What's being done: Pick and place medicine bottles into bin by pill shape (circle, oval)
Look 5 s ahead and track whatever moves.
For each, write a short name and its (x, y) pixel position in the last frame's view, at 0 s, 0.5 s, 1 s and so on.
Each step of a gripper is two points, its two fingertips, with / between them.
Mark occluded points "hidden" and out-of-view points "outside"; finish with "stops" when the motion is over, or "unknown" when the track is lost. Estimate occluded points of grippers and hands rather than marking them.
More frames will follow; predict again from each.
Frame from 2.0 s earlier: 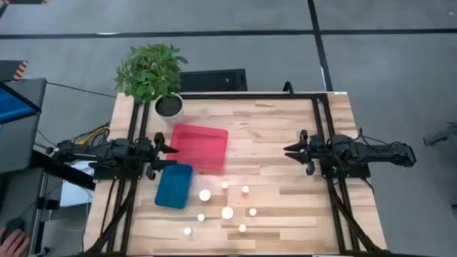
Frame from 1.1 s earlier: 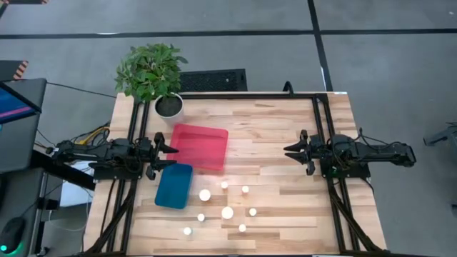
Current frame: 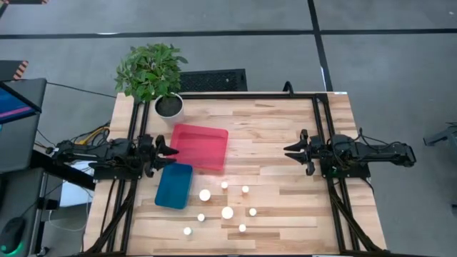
robot's left gripper: (178, 153)/(176, 160) (178, 143)/(176, 145) (178, 142)/(176, 143) (173, 138)/(168, 139) (191, 149)/(189, 159) (204, 179)/(202, 195) (209, 188)/(206, 203) (208, 191)/(203, 205) (210, 190)/(206, 202) (210, 192)/(207, 202) (197, 177)/(198, 188)

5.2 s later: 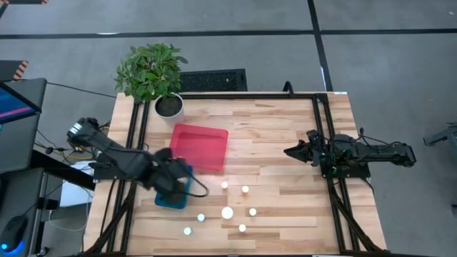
robot's left gripper: (180, 171)/(183, 182) (174, 171)/(178, 181) (174, 173)/(178, 183) (175, 172)/(178, 181) (175, 173)/(179, 186) (196, 166)/(200, 180) (238, 161)/(237, 176) (252, 179)/(247, 193) (250, 185)/(243, 198) (250, 184)/(245, 195) (249, 187)/(246, 193)

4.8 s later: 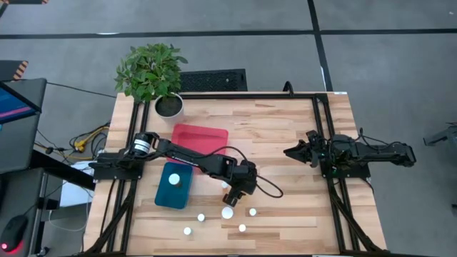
robot's left gripper: (250, 186)/(245, 194) (248, 189)/(246, 193) (244, 154)/(243, 160) (209, 131)/(211, 136) (208, 136)/(209, 141) (210, 139)/(211, 144) (210, 135)/(213, 145) (236, 146)/(236, 159) (257, 190)/(252, 204) (257, 207)/(252, 220) (255, 209)/(252, 216)

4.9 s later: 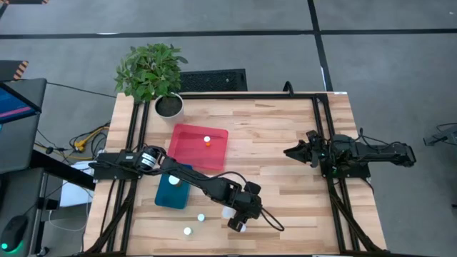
robot's left gripper: (255, 208)/(251, 217) (258, 207)/(256, 212) (229, 153)/(230, 159) (215, 149)/(216, 154) (220, 145)/(221, 151) (218, 146)/(220, 151) (217, 144)/(222, 154) (232, 162)/(234, 176) (250, 201)/(249, 215) (248, 219)/(245, 233) (246, 218)/(243, 231)

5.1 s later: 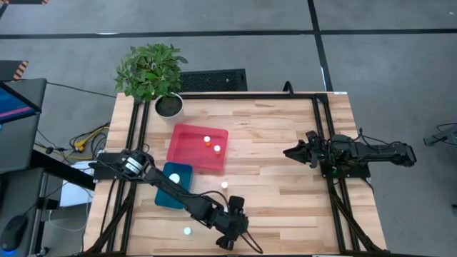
robot's left gripper: (246, 220)/(243, 232) (245, 225)/(243, 231) (242, 192)/(241, 198) (199, 151)/(201, 156) (193, 136)/(197, 140) (192, 134)/(195, 138) (190, 133)/(195, 138) (192, 132)/(200, 140) (204, 149)/(209, 161) (191, 208)/(193, 222) (195, 228)/(197, 244)

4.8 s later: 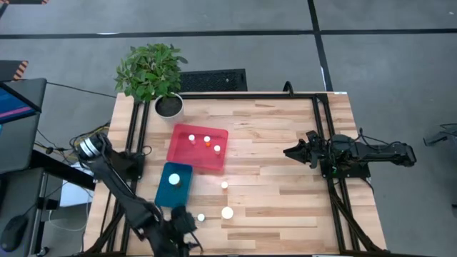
robot's left gripper: (197, 229)/(199, 245) (188, 224)/(191, 240) (188, 220)/(191, 235) (188, 226)/(190, 236) (189, 229)/(190, 235) (192, 222)/(193, 229) (204, 154)/(207, 159) (206, 149)/(209, 153) (207, 148)/(210, 152) (207, 146)/(211, 153) (206, 142)/(212, 153)

